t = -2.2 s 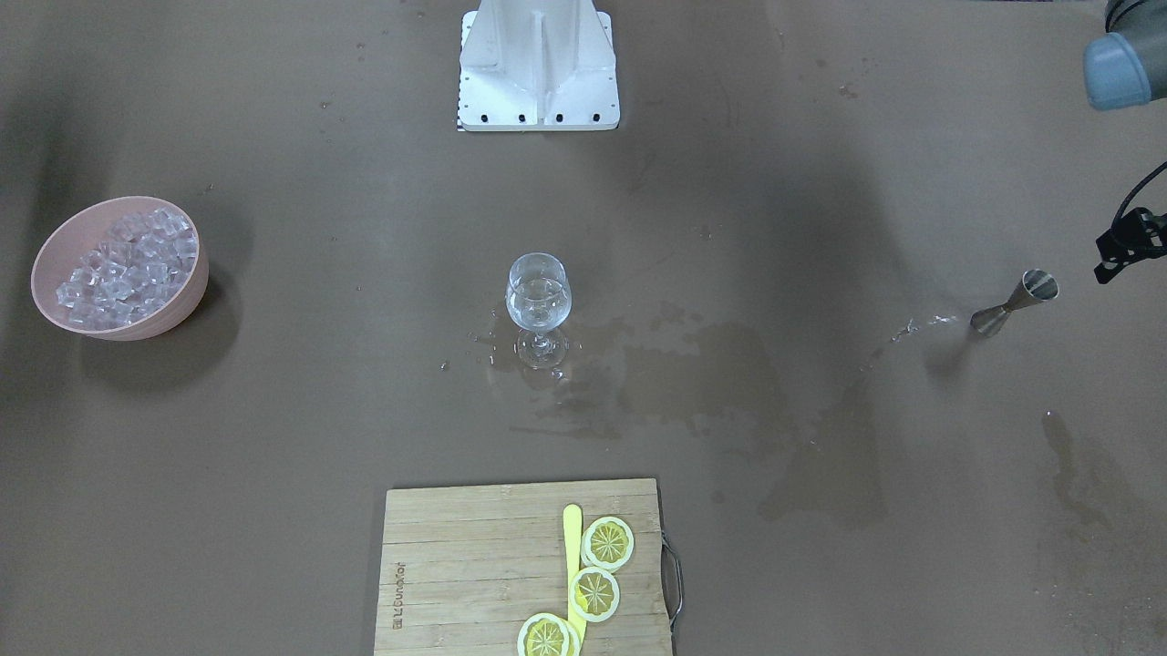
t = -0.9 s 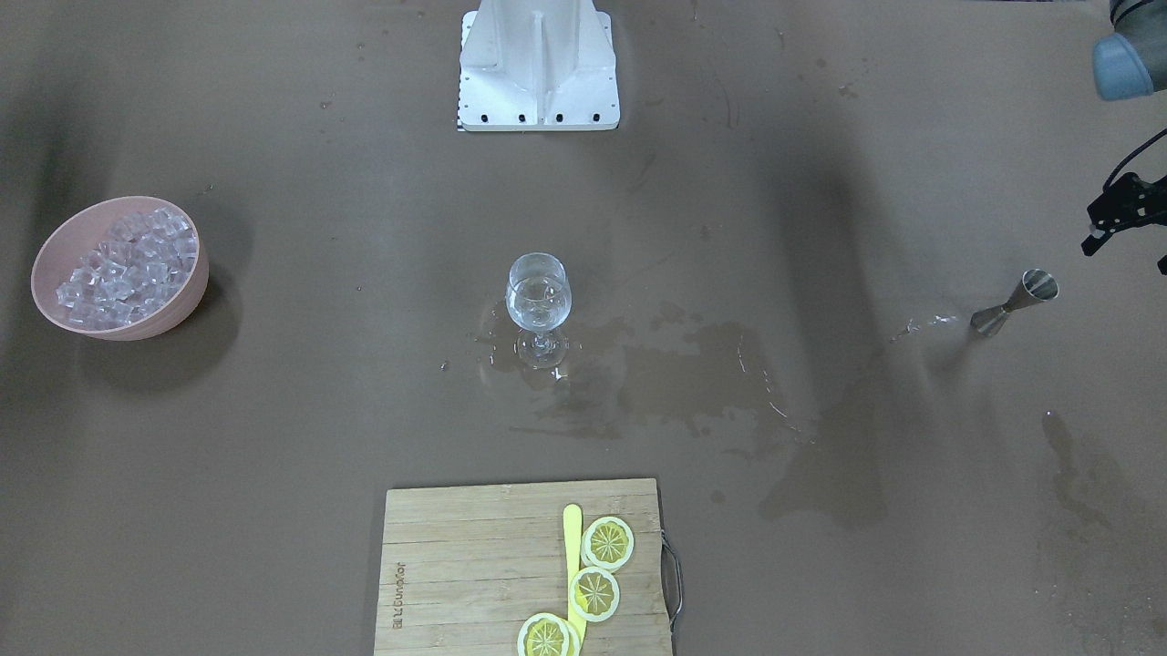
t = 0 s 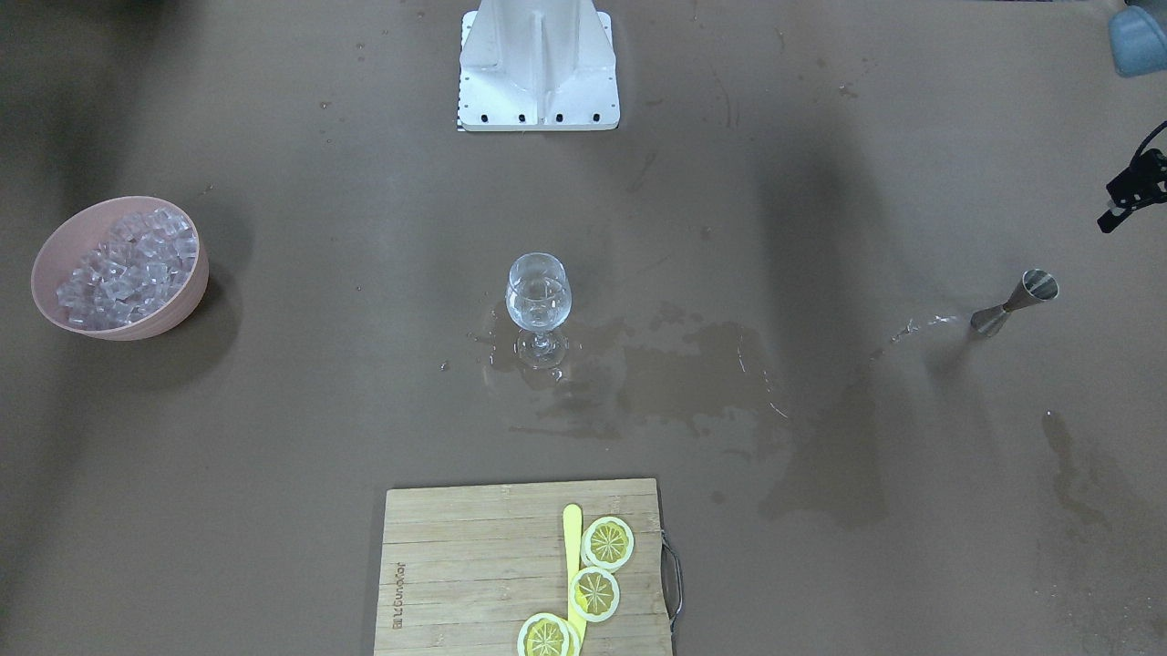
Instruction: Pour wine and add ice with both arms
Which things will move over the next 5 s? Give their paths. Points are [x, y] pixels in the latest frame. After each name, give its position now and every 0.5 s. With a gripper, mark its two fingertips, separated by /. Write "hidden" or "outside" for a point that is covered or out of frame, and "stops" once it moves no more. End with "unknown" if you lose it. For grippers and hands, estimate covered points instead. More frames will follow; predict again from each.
robot's left gripper: outside/[1104, 226] outside/[1106, 192] [1165, 206]/[1109, 193] [1160, 205]/[1108, 189] [1144, 227]/[1092, 208] [1132, 241]/[1080, 220] [1092, 260]/[1038, 236] [1076, 271]/[1021, 247] [1043, 284]/[990, 260] [1044, 291]/[990, 270] [1051, 299]/[995, 279]
robot's right gripper: outside outside [2, 225]/outside [44, 241]/outside [72, 268]/outside [80, 280]/[7, 263] [95, 310]/[24, 291] [96, 312]/[28, 290] [114, 300]/[48, 277] [127, 294]/[61, 272] [132, 293]/[66, 271]

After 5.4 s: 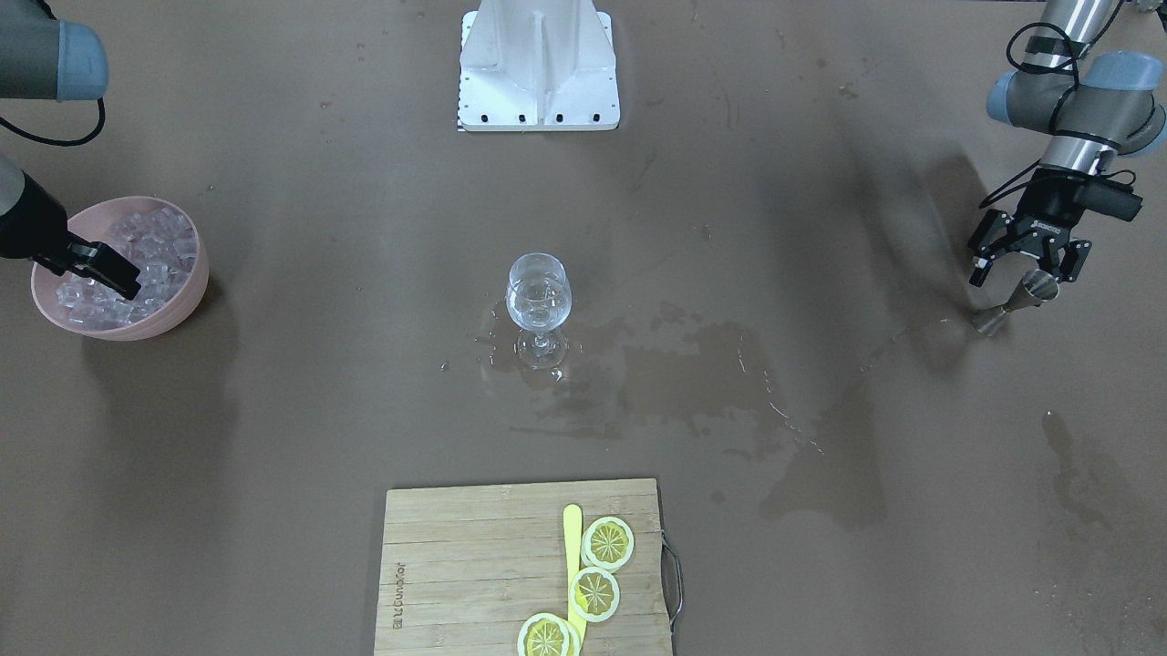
robot's left gripper: [1028, 305]/[974, 288] [1014, 308]/[966, 291] [1013, 308]/[966, 293] [1012, 309]/[968, 294] [1012, 310]/[973, 297] [1022, 312]/[982, 299] [1025, 321]/[985, 308] [1024, 326]/[985, 314] [1025, 326]/[989, 315] stops
robot's right gripper: [133, 293]/[68, 271] [135, 290]/[69, 268] [135, 286]/[71, 265] [146, 287]/[82, 266] [153, 289]/[92, 269] [153, 287]/[94, 266] [154, 287]/[97, 268] [155, 287]/[112, 273] stops

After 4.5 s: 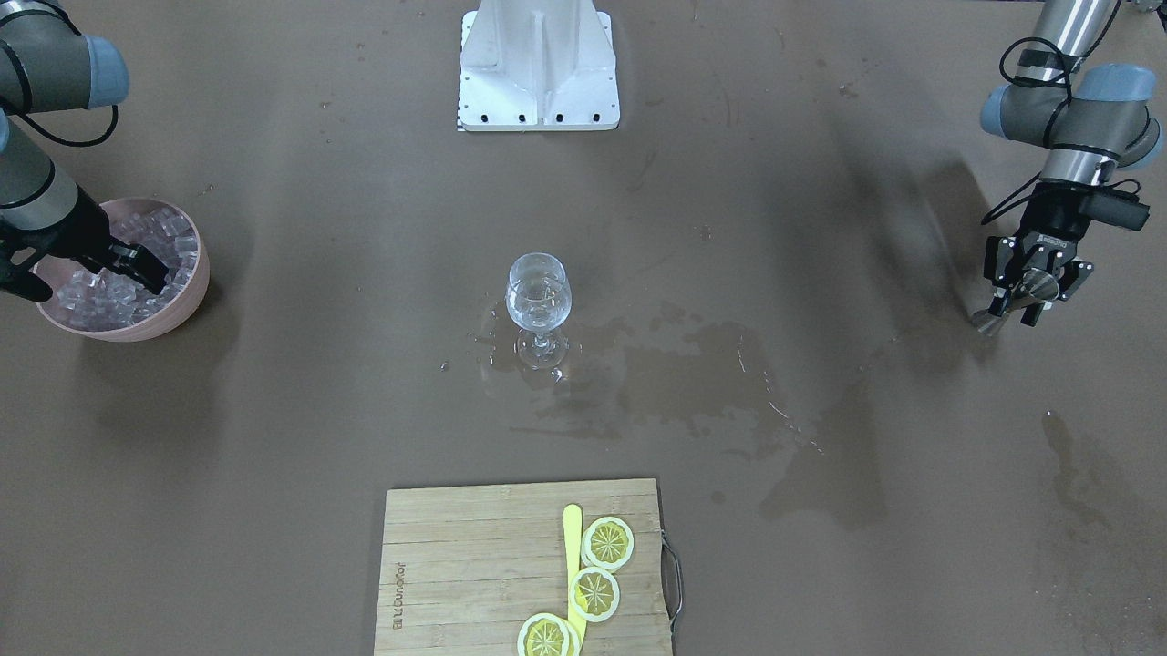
steel jigger: [1014, 302] [1017, 302] [1018, 302] [1018, 301] [1020, 302] [1022, 302] [1024, 302] [1026, 301] [1027, 309] [1028, 325] [1030, 341]
clear ice cube: [131, 282] [131, 286] [132, 286] [133, 286] [134, 288] [133, 290] [129, 289] [124, 288] [119, 287] [112, 284] [105, 282]
robot's left gripper: [1024, 326]/[993, 317] [1022, 326]/[995, 318] [1020, 326]/[996, 320] [1018, 326]/[998, 320] [1017, 325]/[998, 320] [1016, 324]/[1000, 319] [1015, 323]/[1000, 319] [1014, 322]/[1001, 318] [1019, 323]/[1006, 318] [1028, 329]/[1015, 324] [1022, 361]/[1008, 357]
robot's right gripper: [159, 289]/[102, 270] [153, 291]/[105, 274] [145, 284]/[131, 279] [142, 285]/[126, 281] [153, 296]/[99, 278] [147, 299]/[95, 281] [133, 295]/[113, 289] [132, 292]/[117, 287] [124, 289]/[109, 284] [116, 288]/[101, 283] [114, 283]/[99, 279]

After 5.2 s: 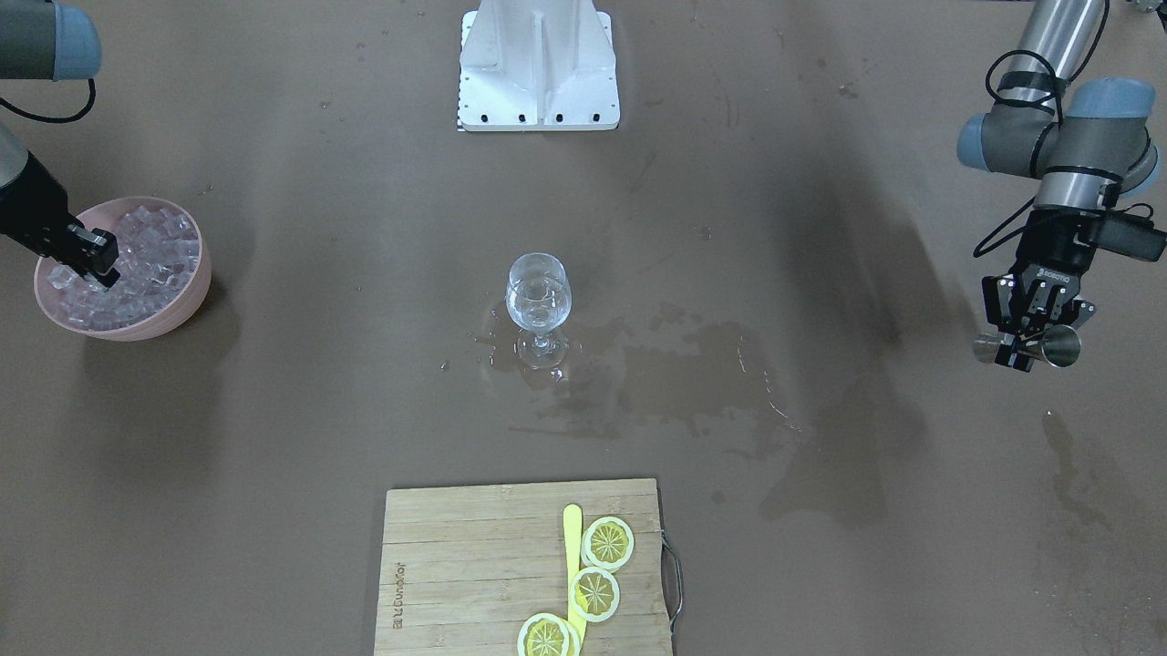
steel jigger: [1030, 348] [1006, 345] [983, 342] [952, 343] [912, 349] [871, 354] [809, 348] [741, 338] [674, 329] [646, 316] [622, 303]
clear ice cube: [102, 281] [99, 281] [97, 281] [90, 280] [77, 280] [65, 279] [47, 272] [28, 264] [9, 256] stops
robot's left gripper: [1018, 371]/[1003, 367] [1002, 375]/[986, 371] [981, 370]/[964, 365] [944, 371]/[927, 367] [906, 388]/[887, 383] [861, 394]/[840, 387] [788, 383]/[767, 376] [723, 378]/[703, 371] [678, 377]/[659, 369] [671, 372]/[654, 366] [630, 344]/[616, 338]
robot's right gripper: [112, 282]/[96, 278] [113, 280]/[97, 276] [111, 281]/[95, 278] [105, 283]/[89, 279] [98, 283]/[82, 279] [82, 278]/[67, 274] [65, 263]/[50, 259] [34, 251]/[18, 248] [23, 250]/[7, 246] stops

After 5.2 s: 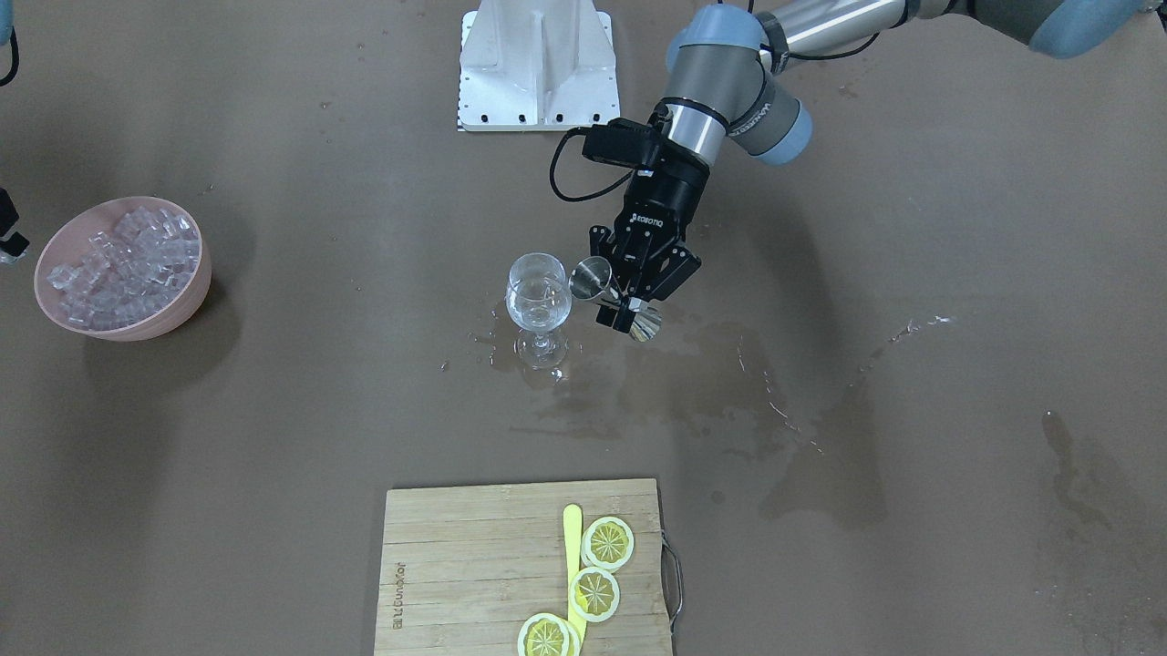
steel jigger: [613, 297] [613, 293] [613, 290] [608, 284] [603, 277] [601, 275] [600, 275] [598, 275] [600, 277] [606, 278] [612, 280]
robot's left gripper: [618, 333]/[604, 328] [611, 325]/[598, 320] [617, 323]/[605, 320] [612, 314]/[601, 312] [607, 307]/[598, 307] [607, 304]/[599, 304] [606, 304]/[600, 305] [599, 303]/[594, 305] [601, 305]/[597, 307] [608, 305]/[604, 308] [616, 309]/[614, 312]

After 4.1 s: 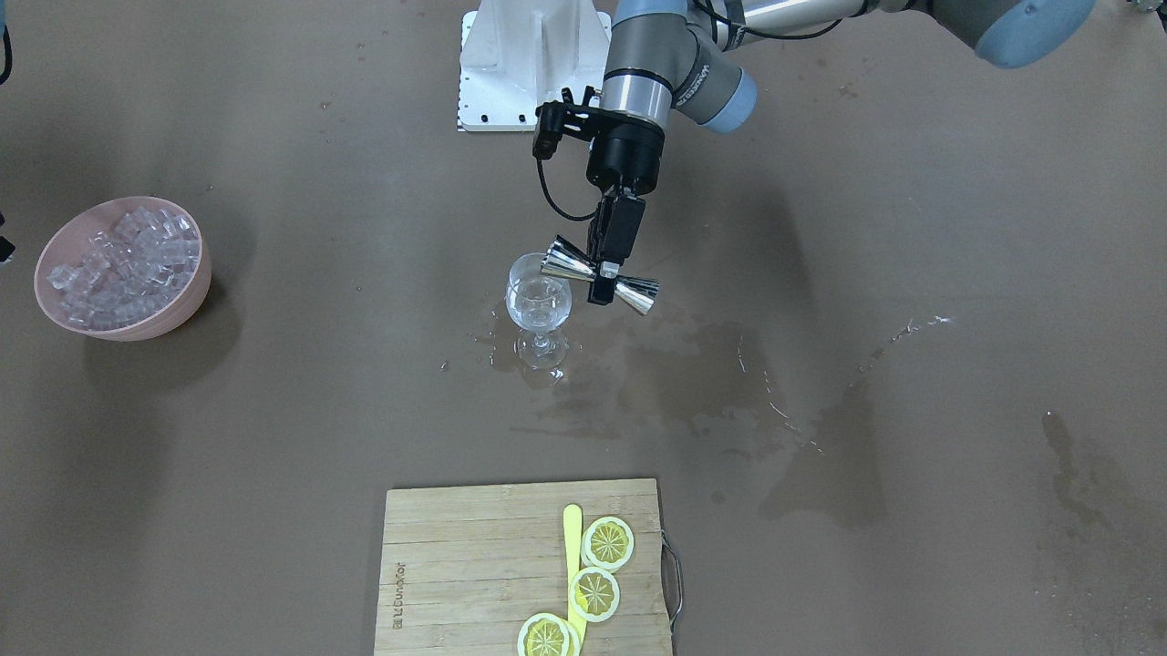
steel jigger: [600, 277] [606, 279] [613, 280] [607, 271] [595, 258] [602, 253] [610, 249] [667, 271] [754, 302] [854, 308] [925, 320]
clear ice cube: [0, 261] [1, 260] [2, 259] [2, 258] [2, 257] [3, 253] [5, 249] [14, 249] [46, 251] [149, 251] [226, 236]
robot's left gripper: [602, 305]/[597, 307] [608, 305]/[605, 308] [617, 309]/[615, 312] [612, 299]/[610, 303] [599, 285]/[597, 289] [593, 260]/[591, 265] [607, 264]/[600, 268] [669, 316]/[656, 315] [764, 341]/[747, 337] [855, 354]/[837, 349] [934, 367]/[916, 361]
robot's right gripper: [6, 255]/outside [6, 255]/outside [9, 254]/outside [11, 254]/outside [10, 253]/outside [10, 253]/outside [13, 245]/outside [26, 242]/[8, 239] [55, 250]/[37, 246] [163, 255]/[144, 250] [253, 241]/[234, 237]

